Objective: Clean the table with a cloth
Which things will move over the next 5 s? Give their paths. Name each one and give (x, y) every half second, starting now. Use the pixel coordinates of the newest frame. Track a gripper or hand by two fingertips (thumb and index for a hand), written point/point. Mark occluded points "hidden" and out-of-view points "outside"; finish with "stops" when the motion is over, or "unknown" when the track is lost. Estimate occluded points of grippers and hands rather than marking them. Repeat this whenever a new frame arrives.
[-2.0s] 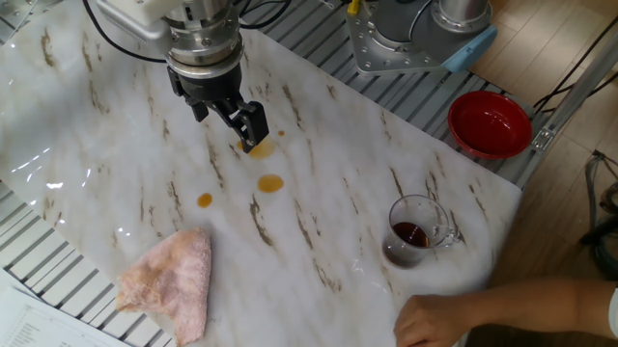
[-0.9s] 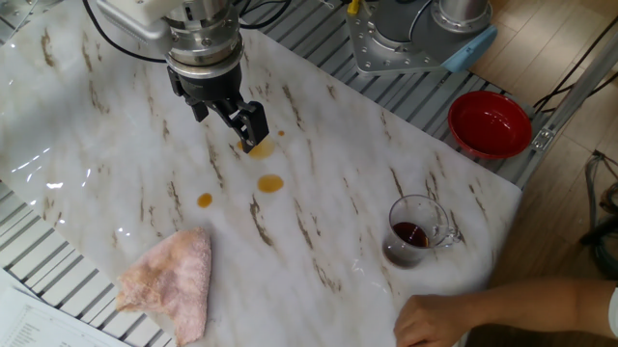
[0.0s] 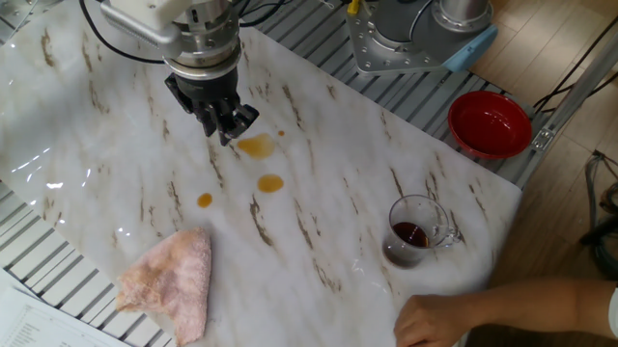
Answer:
gripper: (220, 135)/(218, 134) (219, 135)/(216, 134) (220, 137)/(218, 135) (223, 139)/(220, 137) (225, 146)/(218, 142) (222, 160)/(208, 152) (205, 209)/(189, 201) (196, 235)/(177, 226) (191, 249)/(166, 236) (181, 275)/(153, 262) (189, 281)/(141, 264)

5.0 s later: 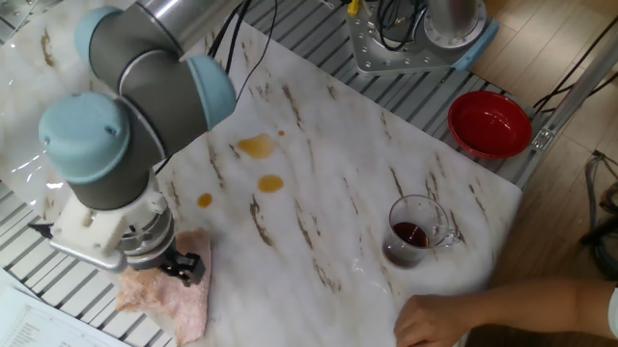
pink cloth: (172, 281) (167, 280) (164, 270) (166, 250) (173, 230) (180, 209) (191, 205) (209, 211) (216, 215) (222, 221) (222, 222)
human hand: (409, 344)/(398, 341) (409, 344)/(398, 341) (409, 344)/(398, 341) (409, 344)/(398, 341) (409, 344)/(398, 341) (409, 344)/(398, 341) (409, 344)/(398, 341) (409, 344)/(398, 341) (430, 319)/(422, 321) (464, 277)/(462, 289) (476, 246)/(479, 262)
gripper: (188, 281)/(142, 264) (172, 276)/(160, 273) (165, 274)/(164, 274) (161, 252)/(160, 251) (172, 214)/(171, 214) (185, 198)/(184, 198) (205, 210)/(204, 209) (214, 210)/(213, 209) (229, 225)/(228, 225) (232, 220)/(231, 220) (223, 219)/(223, 218)

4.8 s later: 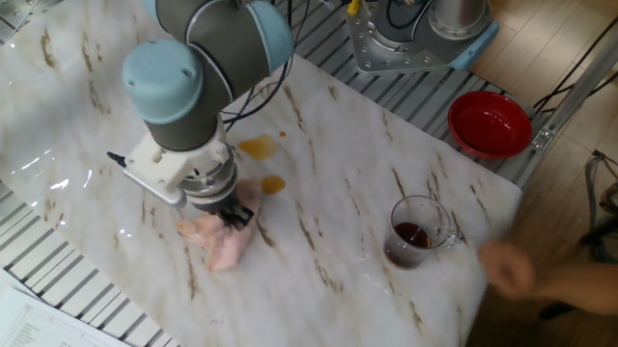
pink cloth: (226, 225) (217, 219) (213, 210) (231, 190) (245, 174) (263, 181) (268, 183) (245, 177) (242, 175) (255, 177) (247, 153)
human hand: (485, 252)/(487, 269) (464, 237)/(468, 252) (447, 225)/(454, 239) outside outside outside outside outside outside outside outside
gripper: (228, 221)/(227, 221) (212, 209)/(211, 208) (210, 208)/(210, 208) (218, 173)/(217, 173) (252, 170)/(251, 170) (272, 179)/(272, 179) (261, 182)/(260, 182) (246, 172)/(245, 172) (247, 174)/(247, 174) (260, 174)/(259, 173) (249, 146)/(249, 146)

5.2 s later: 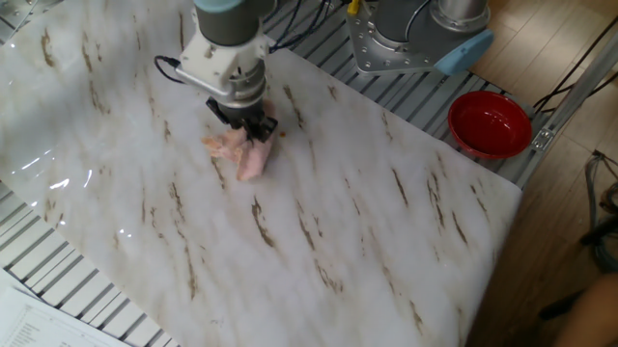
pink cloth: (244, 144) (242, 141) (245, 129) (249, 131) (251, 138) (263, 144) (284, 155) (302, 161) (298, 159) (274, 145) (265, 127)
glass mug of dark liquid: hidden hidden hidden hidden hidden hidden (377, 323) (284, 273) (247, 225) (248, 200) (262, 195)
human hand: outside outside outside (503, 342)/(511, 345) (498, 343)/(506, 345) (484, 341)/(492, 345) (414, 303)/(417, 317) (321, 252)/(323, 268) (286, 218)/(286, 234) (270, 197)/(280, 203) (273, 188)/(285, 192)
gripper: (247, 139)/(246, 138) (244, 134)/(243, 134) (246, 123)/(245, 123) (251, 121)/(250, 121) (254, 137)/(254, 137) (265, 140)/(265, 139) (287, 150)/(286, 149) (307, 153)/(307, 153) (302, 151)/(301, 150) (275, 135)/(275, 135) (266, 118)/(265, 118)

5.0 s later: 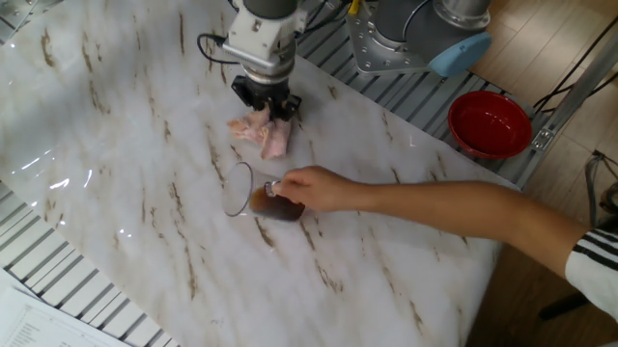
pink cloth: (265, 127) (260, 115) (259, 114) (259, 114) (259, 114) (259, 114) (256, 116) (254, 118) (254, 120) (262, 124) (257, 133)
glass mug of dark liquid: (262, 195) (267, 189) (268, 187) (268, 186) (271, 186) (272, 185) (312, 231) (352, 277) (385, 319) (388, 342) hidden
human hand: (273, 188)/(285, 192) (271, 181)/(284, 184) (270, 179)/(283, 182) (268, 179)/(281, 181) (268, 179)/(281, 180) (269, 178)/(282, 179) (323, 215)/(334, 221) (376, 251)/(385, 263) (419, 287)/(427, 303) (421, 322)/(429, 336) outside
gripper: (267, 121)/(266, 121) (263, 108)/(263, 108) (262, 106)/(262, 105) (262, 105)/(262, 105) (263, 106)/(262, 106) (263, 106)/(262, 106) (263, 107)/(262, 107) (258, 110)/(257, 110) (256, 111)/(255, 111) (264, 117)/(264, 117) (265, 122)/(265, 122)

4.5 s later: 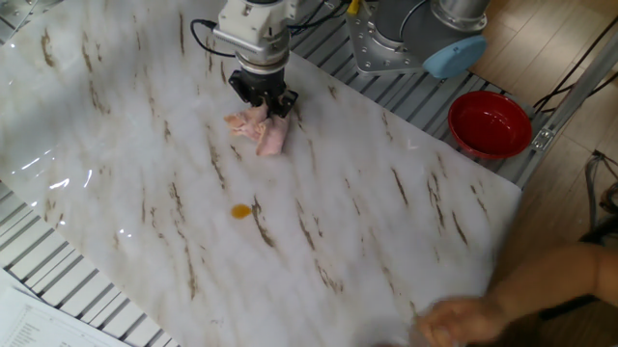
pink cloth: (262, 124) (257, 133) (253, 141) (246, 167) (240, 194) (241, 213) (265, 227) (285, 239) (251, 224) (224, 212) (218, 174)
human hand: (421, 322)/(429, 336) outside outside outside outside outside outside (410, 297)/(407, 288) stops
gripper: (265, 117)/(264, 117) (265, 122)/(264, 122) (257, 134)/(256, 133) (244, 156)/(243, 156) (234, 183)/(234, 183) (240, 207)/(240, 207) (263, 224)/(262, 224) (290, 232)/(289, 232) (264, 224)/(264, 223) (226, 201)/(226, 201) (214, 172)/(214, 171)

